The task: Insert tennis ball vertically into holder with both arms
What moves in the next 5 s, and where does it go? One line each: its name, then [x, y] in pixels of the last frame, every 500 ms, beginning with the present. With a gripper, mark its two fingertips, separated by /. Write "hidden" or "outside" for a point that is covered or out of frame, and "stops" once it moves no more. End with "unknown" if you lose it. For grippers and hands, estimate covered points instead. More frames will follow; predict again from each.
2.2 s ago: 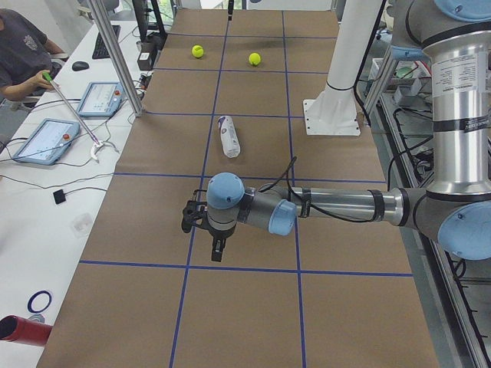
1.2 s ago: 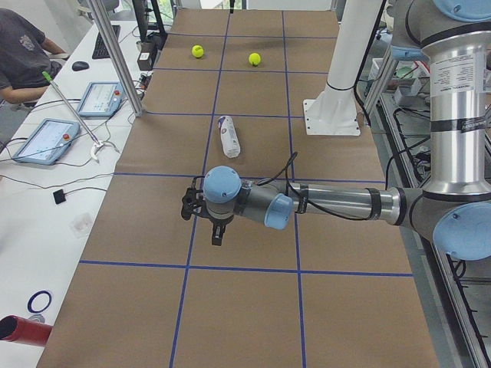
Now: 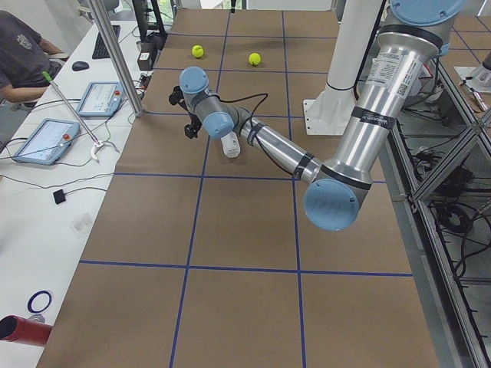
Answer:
clear tennis ball can: [229, 136] [229, 136] [229, 136] [229, 136] [229, 136] [229, 136] [229, 136] [229, 136] [229, 136] [227, 129] [218, 108]
robot's left gripper: [196, 136]/[211, 120] [203, 121]/[218, 108] [209, 113]/[226, 104] [214, 113]/[229, 109] [217, 115]/[231, 111] [217, 117]/[233, 116] [218, 120]/[235, 119] [218, 123]/[235, 121] [217, 125]/[234, 123] [217, 119]/[231, 118] [203, 83]/[217, 82]

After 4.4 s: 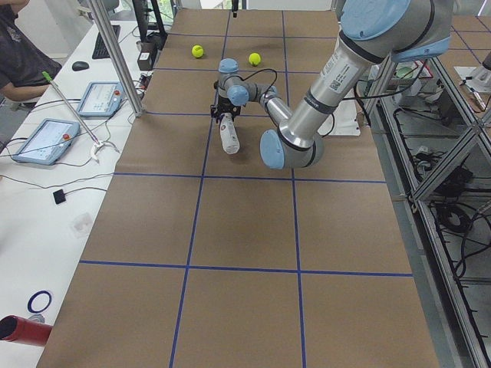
clear tennis ball can: [229, 133] [219, 112] [210, 91] [212, 83] [224, 86] [236, 88] [238, 90] [241, 93] stops
robot's left gripper: [218, 122]/[232, 121] [205, 89]/[220, 88] [193, 67]/[208, 62] [197, 64]/[211, 56] [211, 70]/[224, 61] [223, 75]/[236, 67] [230, 79]/[243, 71] [233, 80]/[246, 73] stops
robot's right gripper: [235, 19]/[234, 14] [235, 18]/[233, 13] [234, 20]/[233, 15] [233, 22]/[233, 18] [233, 22]/[233, 18] [234, 23]/[234, 18] [235, 26]/[235, 22] [240, 37]/[241, 32] [249, 51]/[249, 45] [253, 59]/[252, 52] [254, 63]/[254, 55]

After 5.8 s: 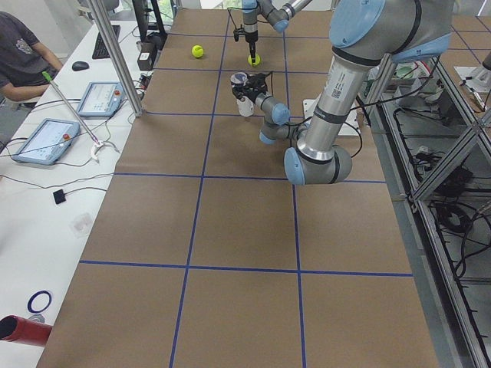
yellow tennis ball: [254, 60] [240, 52] [238, 52] [237, 54] [238, 57] [240, 63] [241, 67] [241, 70] [241, 72] stops
robot's right gripper: [254, 63]/[253, 58] [240, 56]/[241, 52] [229, 46]/[233, 44] [231, 48]/[236, 47] [236, 60]/[242, 58] [237, 66]/[242, 63] [237, 70]/[243, 67] stops

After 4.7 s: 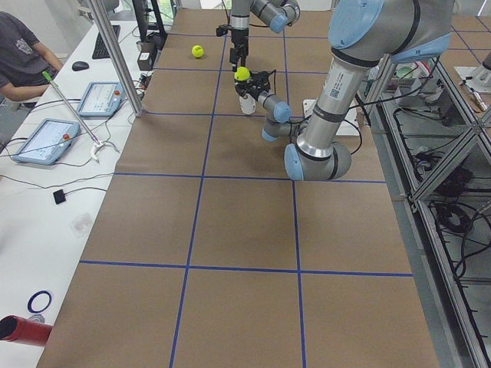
yellow tennis ball: [242, 74] [242, 75] [242, 76] [246, 89] [251, 106] [252, 108] [253, 108] [254, 107] [255, 106] [252, 105] [250, 106]
robot's right gripper: [235, 73]/[243, 68] [236, 72]/[243, 68] [236, 72]/[244, 67] [237, 71]/[244, 66] [233, 64]/[240, 59] [228, 59]/[235, 54] [224, 54]/[231, 48] [218, 49]/[225, 43] [210, 47]/[217, 39] [205, 43]/[211, 36] [206, 43]/[211, 36]

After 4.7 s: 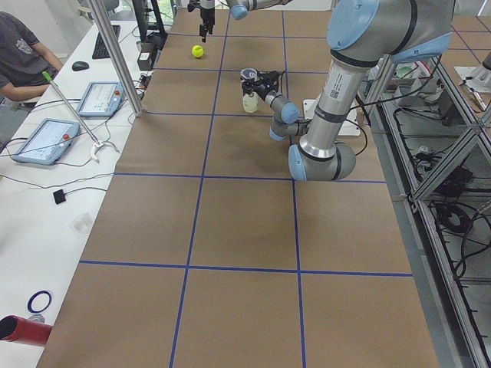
yellow tennis ball: [198, 51] [198, 51] [198, 51] [198, 51] [198, 51] [198, 51] [198, 51] [200, 46] [212, 48] [231, 57] [248, 66]
robot's right gripper: [205, 43]/[211, 36] [207, 44]/[212, 36] [204, 46]/[209, 37] [198, 49]/[203, 41] [196, 51]/[203, 44] [196, 54]/[202, 47] [196, 55]/[202, 49] [195, 50]/[201, 46] [210, 45]/[218, 43] [233, 55]/[241, 54] [245, 68]/[253, 66]

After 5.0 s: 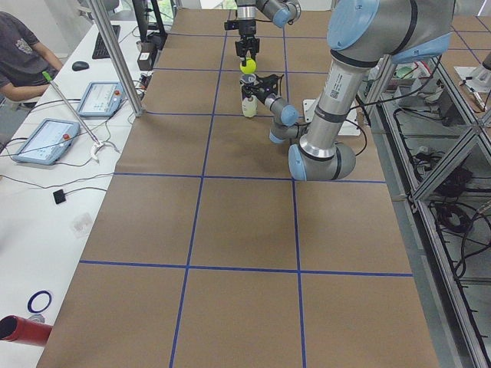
yellow tennis ball: [248, 66] [248, 69] [248, 71] [248, 81] [249, 99] stops
robot's left gripper: [241, 81]/[254, 76] [241, 81]/[254, 76] [241, 80]/[254, 75] [241, 81]/[254, 75] [241, 81]/[254, 75] [240, 76]/[255, 70] [237, 72]/[252, 65] [215, 104]/[227, 94] [189, 134]/[199, 121] [163, 175]/[173, 158] [182, 200]/[189, 180]
robot's right gripper: [245, 67]/[253, 65] [246, 71]/[254, 69] [245, 72]/[253, 70] [244, 74]/[252, 71] [241, 73]/[253, 69] [235, 67]/[247, 64] [224, 57]/[235, 54] [214, 49]/[223, 44] [205, 37]/[212, 31] [207, 28]/[211, 21] [214, 23]/[215, 15]

